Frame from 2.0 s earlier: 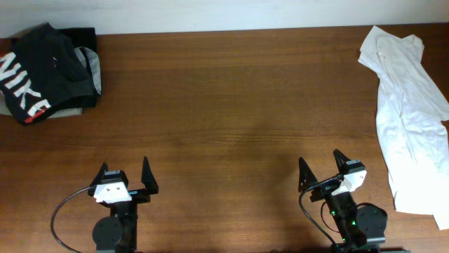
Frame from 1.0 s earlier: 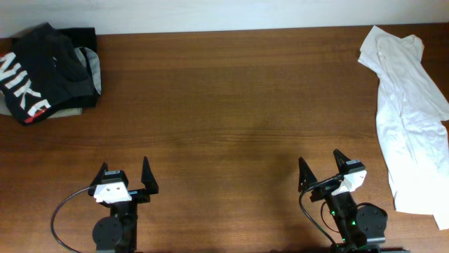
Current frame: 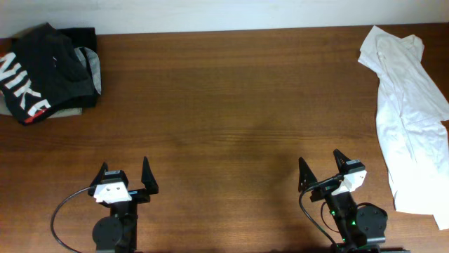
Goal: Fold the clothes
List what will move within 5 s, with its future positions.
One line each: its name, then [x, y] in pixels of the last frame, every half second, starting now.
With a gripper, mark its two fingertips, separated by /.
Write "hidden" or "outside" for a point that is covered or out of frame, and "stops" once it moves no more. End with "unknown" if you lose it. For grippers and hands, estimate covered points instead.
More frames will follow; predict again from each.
white printed T-shirt: [412, 125] [412, 125] [412, 125] [412, 125] [412, 125] [412, 125] [412, 125] [412, 125] [412, 125] [372, 121] [231, 129]
robot's right gripper: [301, 158]/[334, 151] [304, 155]/[337, 146] [337, 140]/[379, 131] [347, 25]/[375, 24] [432, 109]/outside [419, 119]/[433, 133] [402, 116]/[415, 128] [406, 118]/[421, 131] [412, 124]/[412, 125] [300, 56]/[300, 57] [161, 109]/[177, 103]

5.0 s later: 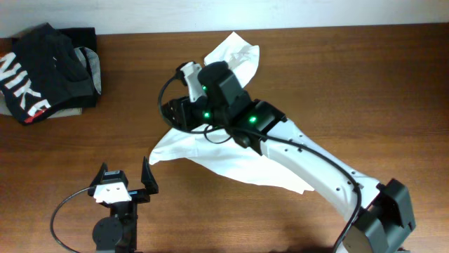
robot's left gripper: [106, 164]/[143, 157] [106, 164]/[143, 157] [149, 152]/[182, 168] [164, 153]/[190, 151] [137, 162]/[162, 156] [141, 139]/[141, 139] [134, 127]/[134, 127] [134, 132]/[134, 132] stops
robot's right gripper: [161, 109]/[177, 103] [307, 96]/[332, 115] [294, 119]/[319, 135] [294, 117]/[319, 133] [294, 118]/[319, 134] [294, 118]/[319, 134] [275, 150]/[303, 161] [250, 194]/[284, 204] [263, 187]/[293, 203] [258, 198]/[279, 210] [276, 188]/[300, 202]

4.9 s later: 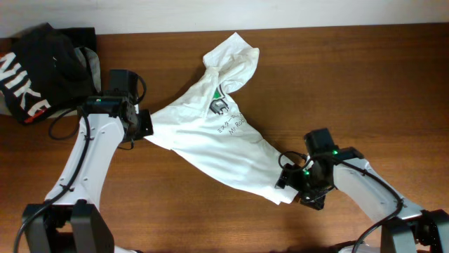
white printed T-shirt: [225, 126] [225, 125] [216, 115] [218, 122] [218, 122] [218, 122] [218, 122] [217, 121] [206, 124] [206, 147] [210, 161]
robot's left gripper: [136, 132]/[136, 132] [136, 132]/[136, 132] [123, 115]/[123, 115] [142, 131]/[142, 131] [142, 132]/[142, 132] [143, 131]/[143, 131] [143, 130]/[143, 130] [143, 129]/[143, 129] [124, 120]/[124, 120] [84, 133]/[84, 133] [53, 129]/[53, 129]
robot's right gripper: [276, 187]/[300, 202] [282, 197]/[283, 197] [294, 115]/[294, 116] [284, 131]/[306, 140] [294, 149]/[328, 164] [291, 161]/[307, 165] [277, 155]/[293, 156] [286, 156]/[287, 156] [302, 142]/[302, 142] [327, 141]/[328, 141] [363, 124]/[363, 124]

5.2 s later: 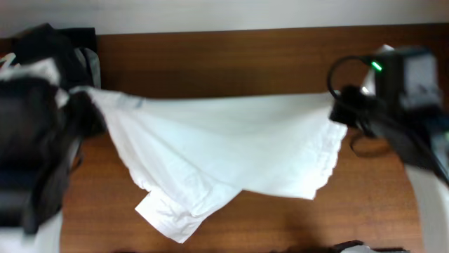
white printed T-shirt: [212, 148] [209, 147] [206, 146] [206, 146] [206, 146] [206, 146] [206, 146] [206, 145] [206, 137] [206, 129] [206, 125]
robot's left gripper: [81, 94]/[81, 94] [120, 89]/[153, 80] [109, 125]/[148, 113] [110, 191]/[149, 175] [132, 215]/[163, 194] [145, 212]/[163, 201] [159, 203]/[159, 203] [159, 203]/[159, 203] [148, 198]/[148, 198] [143, 139]/[143, 139] [143, 143]/[143, 143]
robot's right gripper: [338, 98]/[338, 98] [318, 99]/[347, 113] [291, 114]/[328, 124] [302, 108]/[340, 120] [326, 103]/[363, 117] [324, 108]/[361, 122] [300, 169]/[333, 181] [287, 189]/[301, 195] [291, 171]/[291, 171] [305, 106]/[305, 106] [305, 115]/[329, 126]

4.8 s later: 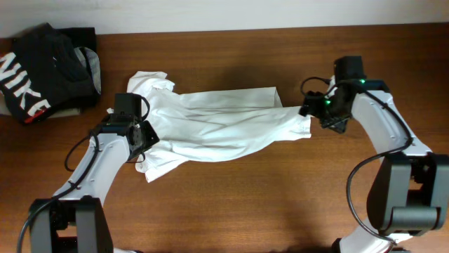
white printed T-shirt: [206, 125] [206, 125] [206, 125] [206, 124] [206, 124] [203, 126] [202, 129] [201, 131] [201, 132] [202, 133] [206, 139]
robot's left gripper: [143, 143]/[143, 143] [143, 143]/[143, 143] [143, 143]/[143, 143] [143, 144]/[143, 144] [143, 147]/[143, 147] [135, 156]/[135, 156] [109, 146]/[109, 146] [109, 147]/[109, 147] [111, 148]/[111, 148] [111, 148]/[111, 148] [59, 126]/[59, 126]
robot's right gripper: [300, 112]/[324, 123] [303, 123]/[322, 129] [296, 105]/[305, 109] [300, 121]/[316, 126] [303, 125]/[304, 126] [307, 126]/[307, 126] [331, 110]/[334, 112] [304, 144]/[312, 148] [285, 151]/[300, 155] [292, 146]/[293, 147] [345, 113]/[345, 113]

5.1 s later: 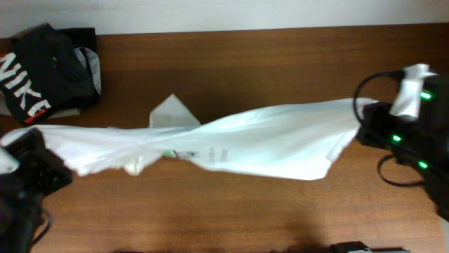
white printed T-shirt: [207, 141] [228, 112] [249, 55] [238, 103] [230, 135] [223, 149] [223, 149] [218, 147] [201, 140] [197, 140] [197, 140]
robot's left gripper: [39, 128]/[39, 128] [58, 28]/[58, 28] [89, 25]/[89, 25] [126, 119]/[126, 119] [122, 167]/[125, 165] [105, 156]/[141, 136] [156, 122]/[159, 121] [167, 125]/[168, 125] [132, 118]/[139, 115] [119, 106]/[152, 94] [111, 115]/[145, 103]
robot's right gripper: [365, 110]/[366, 110] [375, 23]/[375, 23] [400, 52]/[401, 52] [347, 143]/[348, 143] [334, 204]/[336, 205] [321, 161]/[349, 180] [324, 151]/[326, 153] [316, 140]/[316, 140] [330, 111]/[330, 111] [283, 113]/[308, 123] [281, 154]/[309, 164]

